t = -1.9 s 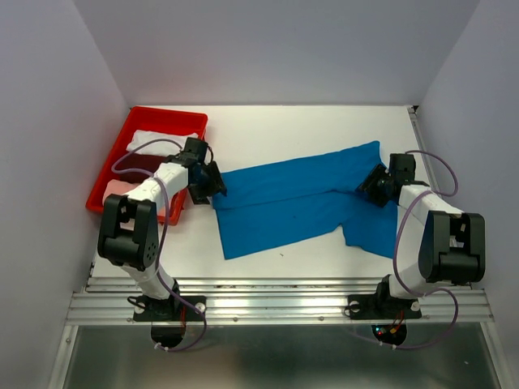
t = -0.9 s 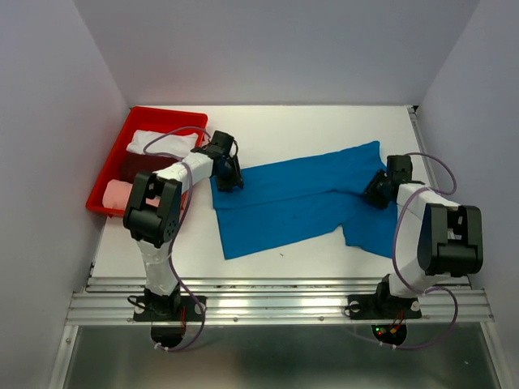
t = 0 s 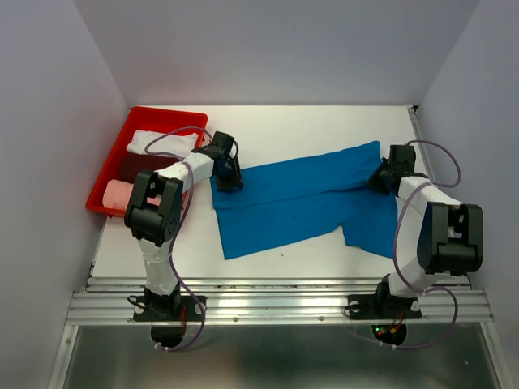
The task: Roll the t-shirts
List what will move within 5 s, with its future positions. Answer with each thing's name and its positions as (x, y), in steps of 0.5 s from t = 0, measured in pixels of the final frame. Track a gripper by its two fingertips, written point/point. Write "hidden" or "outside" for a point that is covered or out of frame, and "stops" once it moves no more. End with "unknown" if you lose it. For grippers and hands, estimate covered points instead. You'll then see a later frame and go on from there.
robot's right gripper: (369, 184)/(369, 184) (364, 169)/(368, 172) (355, 171)/(361, 175) (354, 169)/(359, 173) (355, 175)/(358, 178) (357, 178)/(357, 178) (358, 190)/(358, 190) (363, 204)/(366, 206) (378, 189)/(383, 194) (376, 189)/(381, 193) (378, 190)/(378, 190)

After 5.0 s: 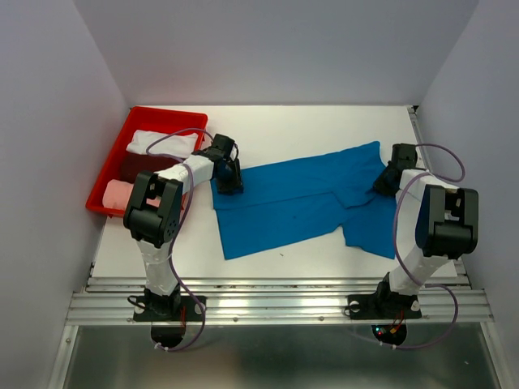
blue t-shirt: (311, 200) (311, 200) (311, 200) (312, 201) (312, 200) (314, 189) (315, 173) stops
robot's left gripper: (234, 193)/(243, 191) (234, 193)/(243, 191) (234, 193)/(243, 191) (233, 193)/(243, 191) (234, 191)/(243, 189) (240, 177)/(249, 175) (240, 158)/(250, 156) (220, 173)/(232, 170) (218, 218)/(230, 214) (231, 215)/(237, 213) (233, 215)/(233, 215)
robot's right gripper: (378, 190)/(378, 190) (384, 189)/(384, 189) (385, 206)/(385, 206) (388, 199)/(396, 205) (380, 180)/(380, 181) (378, 170)/(379, 170) (378, 158)/(380, 160) (377, 173)/(390, 186) (372, 195)/(388, 210) (374, 197)/(390, 212) (376, 205)/(391, 220)

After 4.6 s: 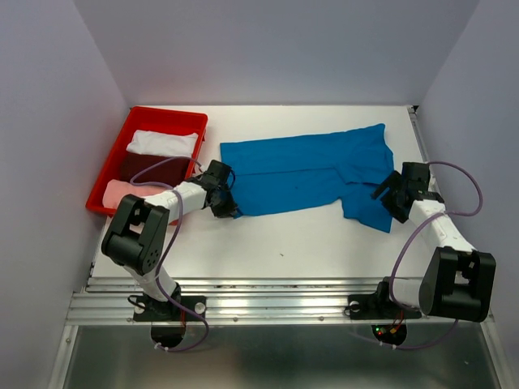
robot's left gripper: (235, 214)/(235, 214) (232, 214)/(232, 214) (229, 210)/(229, 210) (228, 209)/(228, 209) (227, 208)/(227, 208) (223, 215)/(223, 215) (224, 209)/(224, 209) (222, 198)/(222, 198) (219, 194)/(219, 194) stops
robot's right gripper: (375, 197)/(391, 212) (376, 208)/(391, 223) (376, 225)/(386, 237) (381, 224)/(381, 224) (387, 213)/(387, 213) (391, 209)/(391, 209) (393, 191)/(393, 191) (389, 171)/(389, 171) (384, 161)/(384, 161) (382, 156)/(382, 156) (379, 153)/(381, 155)

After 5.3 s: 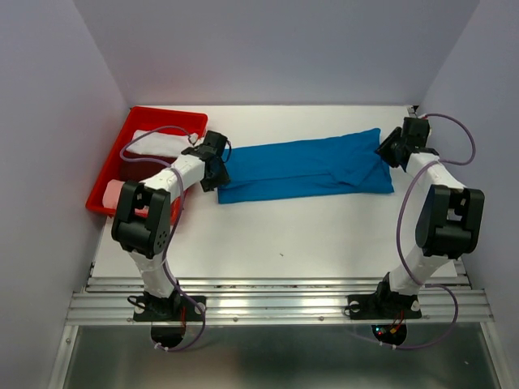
blue t-shirt: (308, 166) (308, 166) (308, 166) (308, 166) (308, 166) (308, 166) (308, 166) (307, 176) (306, 184) (308, 183) (314, 184)
robot's left gripper: (214, 189)/(224, 185) (221, 171)/(232, 167) (220, 172)/(232, 169) (220, 173)/(232, 170) (220, 175)/(232, 172) (226, 175)/(238, 173) (235, 168)/(245, 167) (235, 195)/(245, 195) (274, 209)/(285, 211) (274, 178)/(285, 180) (270, 196)/(278, 198)
robot's right gripper: (377, 151)/(383, 156) (361, 170)/(367, 176) (358, 176)/(362, 178) (355, 164)/(355, 164) (339, 150)/(346, 156) (355, 157)/(358, 160) (366, 179)/(369, 181) (359, 162)/(362, 164) (347, 134)/(351, 136) (351, 146)/(355, 148) (347, 163)/(350, 165)

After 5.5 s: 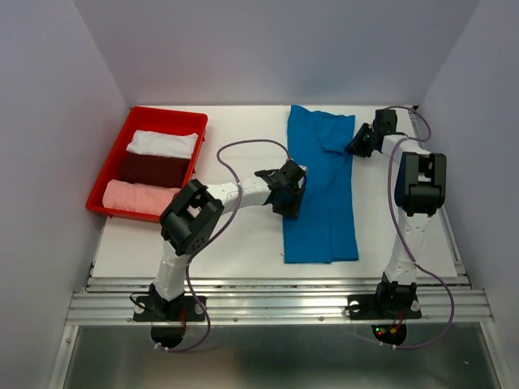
robot's left gripper: (288, 215)/(296, 217) (286, 184)/(295, 185) (281, 203)/(289, 204) (279, 202)/(287, 202) (261, 223)/(271, 223) (260, 250)/(270, 250) (264, 253)/(269, 253) (267, 255)/(269, 255) (269, 256)/(269, 256) (271, 249)/(271, 249) (282, 226)/(282, 226)
robot's right gripper: (347, 149)/(351, 151) (352, 149)/(357, 153) (352, 203)/(358, 207) (327, 218)/(332, 221) (334, 224)/(343, 230) (335, 252)/(343, 259) (336, 259)/(339, 262) (337, 262)/(339, 263) (338, 263)/(339, 263) (338, 259)/(338, 259) (339, 238)/(339, 238)

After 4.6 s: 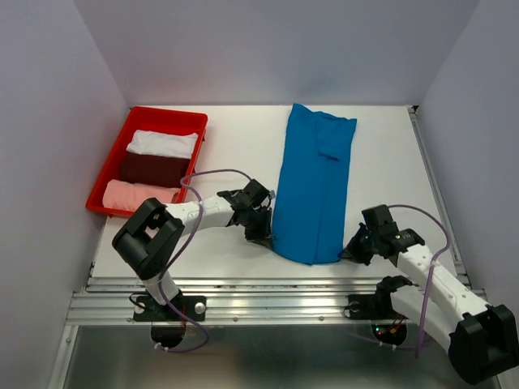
blue t-shirt: (313, 185) (315, 176) (315, 174) stops
robot's left gripper: (273, 246)/(273, 246) (282, 224)/(282, 224) (281, 220)/(281, 220) (279, 218)/(279, 218) (269, 201)/(275, 201) (291, 210)/(293, 210) (277, 210)/(278, 210) (288, 210)/(289, 210) (284, 217)/(285, 217) (275, 214)/(276, 214) (254, 212)/(270, 212)
robot's right gripper: (338, 255)/(338, 255) (341, 236)/(341, 236) (342, 231)/(342, 231) (343, 224)/(343, 224) (342, 208)/(348, 212) (324, 219)/(324, 219) (313, 218)/(313, 218) (324, 206)/(324, 206) (334, 226)/(334, 226) (335, 226)/(335, 226) (335, 224)/(341, 226)

